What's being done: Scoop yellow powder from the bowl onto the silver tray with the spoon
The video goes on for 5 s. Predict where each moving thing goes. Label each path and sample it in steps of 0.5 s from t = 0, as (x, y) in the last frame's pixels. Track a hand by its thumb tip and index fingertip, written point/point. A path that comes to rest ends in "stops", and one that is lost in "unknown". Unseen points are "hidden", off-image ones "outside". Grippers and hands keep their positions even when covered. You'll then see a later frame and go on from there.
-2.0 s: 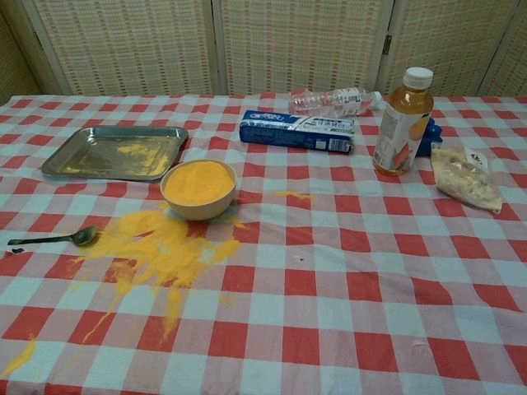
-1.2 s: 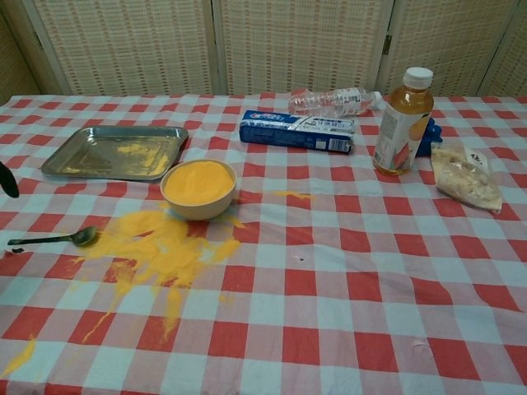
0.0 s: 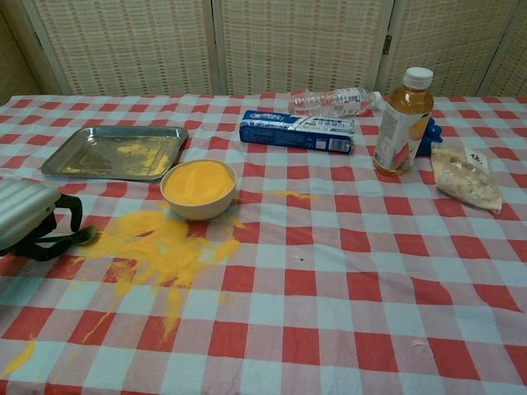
dark metal spoon: (58, 238) (56, 238) (52, 232) (70, 211) (121, 174) (162, 172) (172, 180) (173, 181) (171, 184) (178, 192) (194, 198)
left robot hand: (69, 241)/(75, 230) (67, 241)/(69, 234) (62, 236)/(65, 230) (80, 216)/(84, 210) (129, 179)/(133, 173) (167, 177)/(172, 171) (175, 180)/(185, 168) (147, 176)/(164, 160) (127, 188)/(144, 179) (127, 208)/(144, 204) (144, 230)/(166, 223)

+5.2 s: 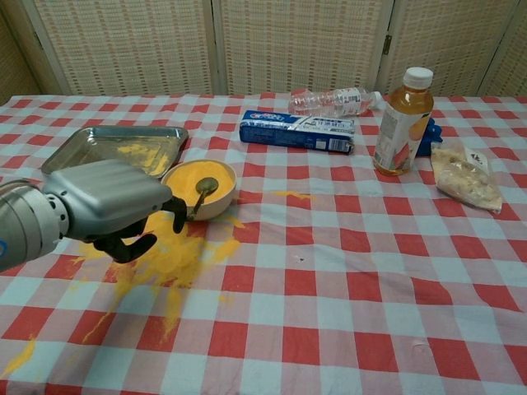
dark metal spoon: (201, 198) (203, 197) (203, 197) (203, 197) (203, 197) (203, 197) (203, 197) (203, 197) (201, 196) (197, 197) (191, 195)
left robot hand: (153, 238)/(177, 230) (171, 218)/(202, 186) (201, 246)/(224, 213) (198, 232)/(213, 211) (196, 223)/(207, 210) (198, 220)/(207, 209) (201, 217)/(208, 208) (199, 215)/(205, 208) (194, 213)/(200, 204) (184, 212)/(193, 200) (175, 207)/(180, 199)

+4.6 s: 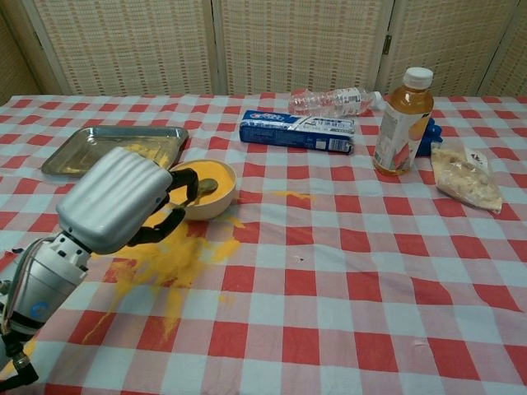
dark metal spoon: (195, 197) (189, 194) (183, 185) (190, 165) (205, 164) (189, 177) (173, 168) (177, 159) (176, 171) (170, 168) (165, 153)
left robot hand: (181, 211)/(190, 199) (173, 206)/(178, 199) (169, 189)/(173, 182) (170, 167)/(173, 159) (178, 156)/(182, 148) (163, 162)/(166, 155) (147, 151)/(150, 145) (149, 144)/(152, 138) (146, 157)/(150, 151) (140, 156)/(144, 149) (137, 141)/(140, 135)

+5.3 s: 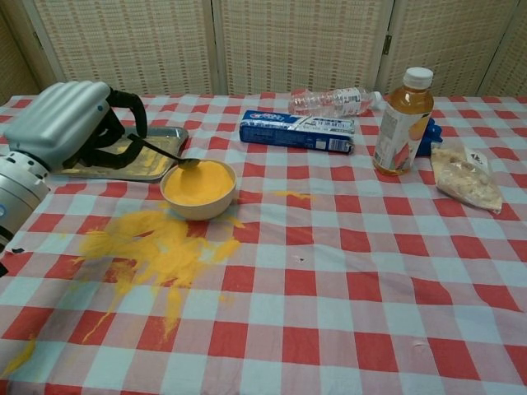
dark metal spoon: (166, 153) (172, 166) (173, 165) (173, 161) (178, 175) (180, 182) (183, 183) (177, 174) (170, 148) (164, 116) (147, 118)
left robot hand: (139, 142)/(142, 136) (143, 154)/(147, 148) (144, 152)/(148, 145) (147, 151)/(150, 144) (149, 164)/(153, 158) (148, 167)/(152, 161) (149, 168)/(152, 162) (141, 161)/(144, 155) (133, 136)/(137, 130) (127, 105)/(130, 99) (115, 107)/(118, 101)

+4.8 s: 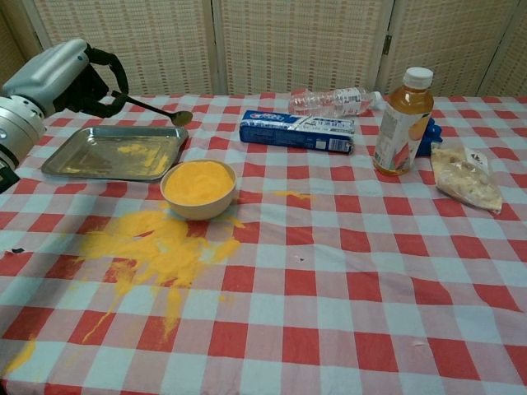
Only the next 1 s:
dark metal spoon: (155, 109) (135, 131) (134, 151)
left robot hand: (121, 99)/(124, 93) (106, 118)/(110, 114) (102, 118)/(105, 81)

